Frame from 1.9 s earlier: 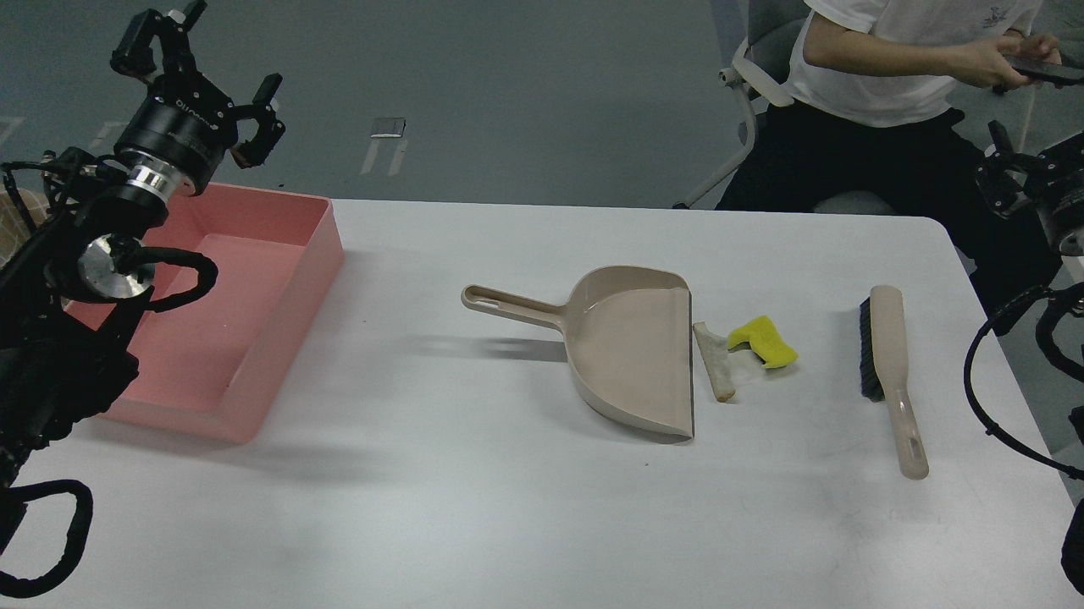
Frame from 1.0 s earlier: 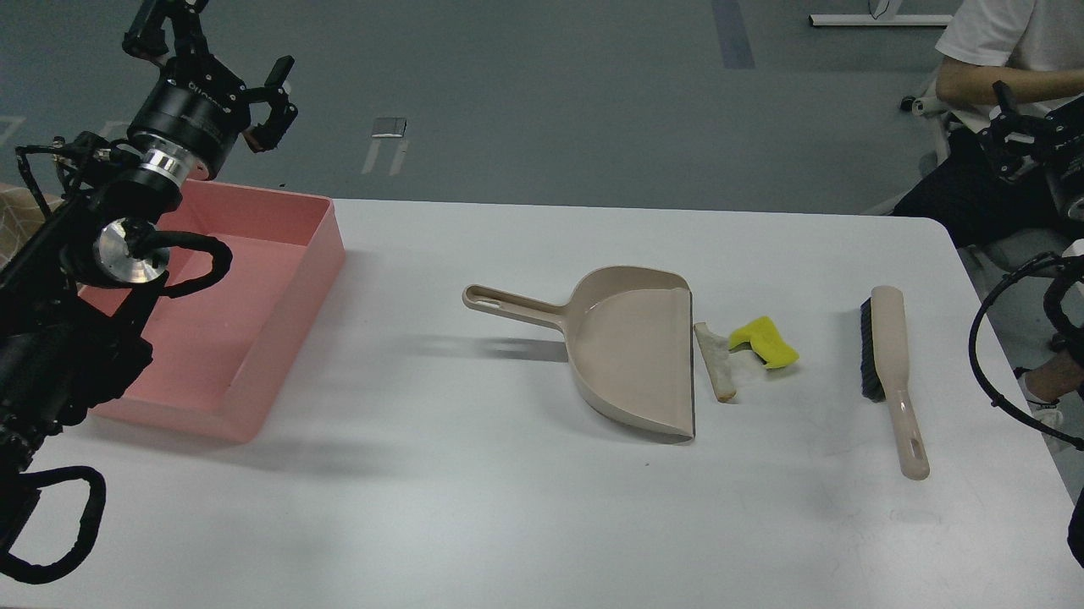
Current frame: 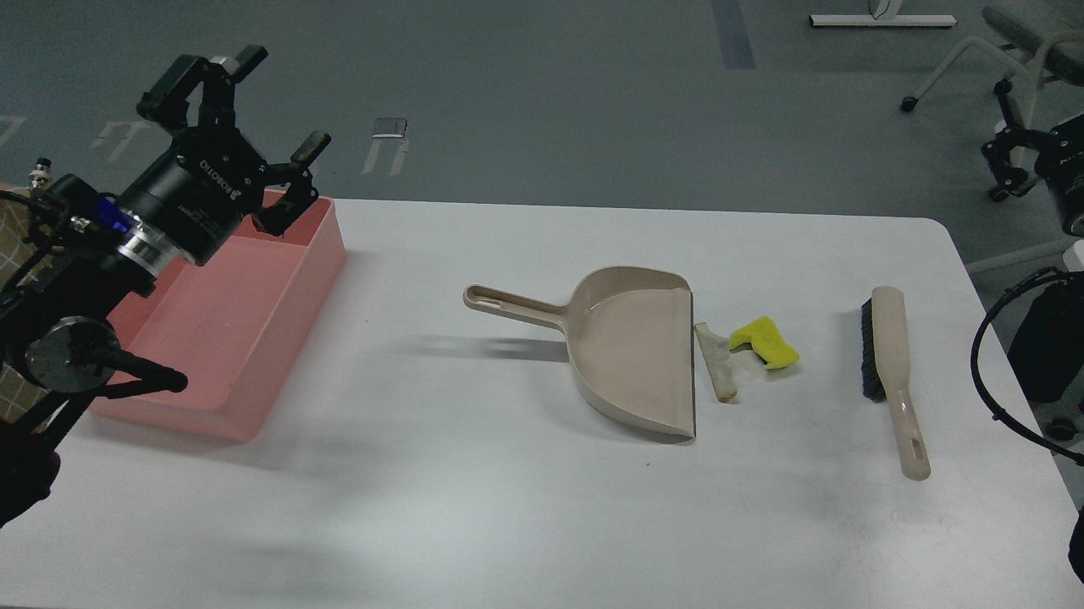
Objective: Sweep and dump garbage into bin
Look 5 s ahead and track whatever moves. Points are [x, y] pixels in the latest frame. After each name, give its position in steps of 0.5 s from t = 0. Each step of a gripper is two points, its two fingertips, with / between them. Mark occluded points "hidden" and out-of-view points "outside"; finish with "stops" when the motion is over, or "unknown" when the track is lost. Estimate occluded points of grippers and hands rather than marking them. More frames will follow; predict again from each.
beige dustpan: [616, 343] [616, 343] [616, 343] [616, 343] [616, 343] [620, 338] [630, 327] [630, 326] [636, 335] stops
robot's left gripper: [254, 52]/[314, 129] [341, 202]/[357, 257] [465, 271]/[457, 315] [488, 260]/[480, 304] [500, 274]/[494, 300] [511, 288]/[511, 288] [517, 281]/[517, 281] [515, 280]/[515, 280] [520, 292]/[520, 292] stops
robot's right gripper: outside/[1013, 95] outside/[1022, 116] outside/[1026, 111] outside/[1034, 131] outside/[1035, 133] outside/[1041, 132] outside/[1072, 144] [975, 190]/[1000, 231] [932, 331]/[982, 359] [880, 391]/[916, 408] [872, 387]/[897, 398]

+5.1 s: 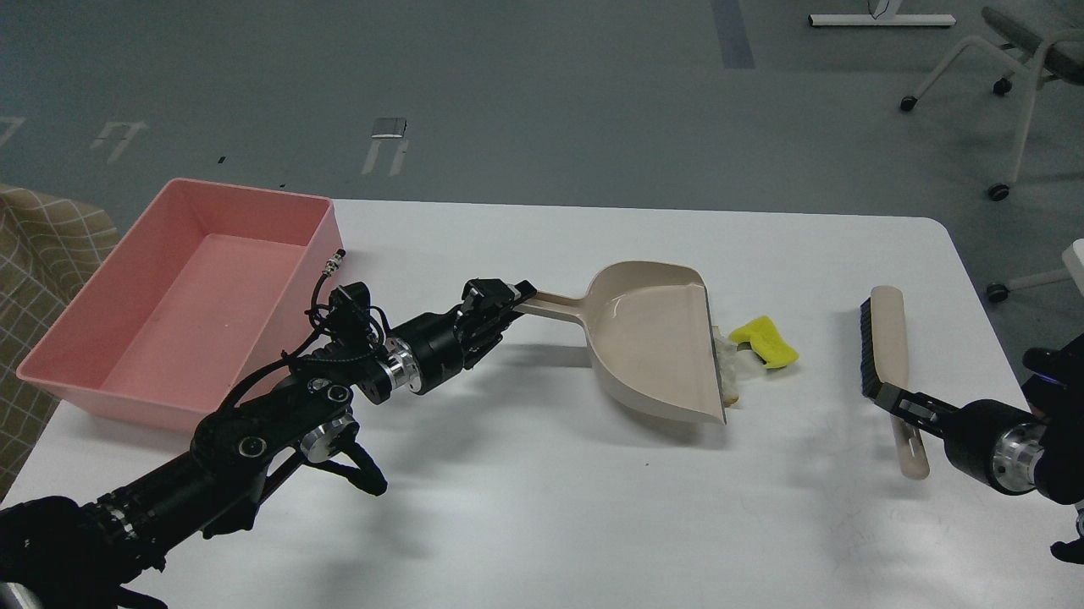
beige dustpan: [640, 335] [644, 328] [637, 355] [633, 348] [655, 298] [567, 118] [297, 73] [162, 162] [111, 212] [44, 194] [28, 147]
beige hand brush: [891, 370] [867, 359] [824, 396] [709, 365] [821, 293] [919, 321] [931, 323] [928, 318] [933, 324] [907, 332] [900, 304]
yellow sponge piece: [764, 343] [764, 343] [756, 342] [638, 322] [647, 271] [547, 100] [277, 55] [145, 142] [121, 184] [196, 217] [253, 249]
triangular bread slice: [728, 364] [730, 364] [720, 365] [643, 361] [660, 301] [576, 126] [307, 77] [173, 172] [126, 228] [104, 227] [162, 355]
robot's left gripper: [522, 290]/[522, 290] [524, 285]/[524, 285] [524, 310]/[524, 310] [522, 303]/[522, 303] [528, 269]/[528, 269] [426, 133]/[426, 133] [119, 106]/[119, 106] outside outside outside outside
robot's right gripper: [878, 391]/[890, 396] [868, 381]/[868, 381] [824, 423]/[824, 423] [695, 400]/[695, 400] [827, 318]/[827, 318] [921, 346]/[921, 346] [929, 347]/[929, 347] [926, 342]/[926, 342] [930, 346]/[930, 346] [904, 359]/[904, 359] [895, 327]/[895, 327]

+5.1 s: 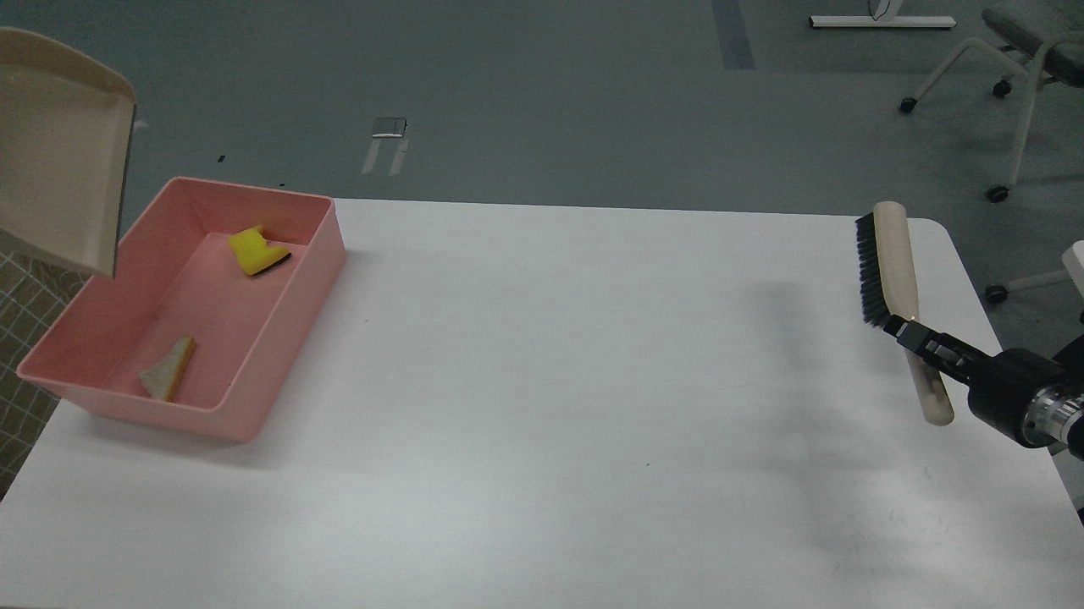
beige dustpan: [27, 142] [149, 17] [445, 177] [644, 311] [657, 336] [661, 340] stops
beige hand brush: [899, 301] [948, 289] [969, 303] [985, 345] [944, 373] [910, 367] [899, 368] [886, 365] stops
robot's left gripper: outside outside [324, 97]/[324, 97] [534, 254]/[534, 254] [549, 287]/[549, 287] [553, 282]/[547, 294] [551, 269]/[534, 303] [512, 250]/[494, 291] [482, 163]/[469, 216] [289, 0]/[337, 72] outside/[294, 65]
robot's right gripper: [896, 326]/[896, 326] [945, 314]/[945, 314] [972, 315]/[972, 315] [992, 368]/[992, 368] [940, 397]/[940, 397] [902, 387]/[912, 392] [896, 375]/[935, 395] [940, 344]/[995, 372] [1076, 196]/outside [1034, 91]/[1011, 159] outside/[933, 47]

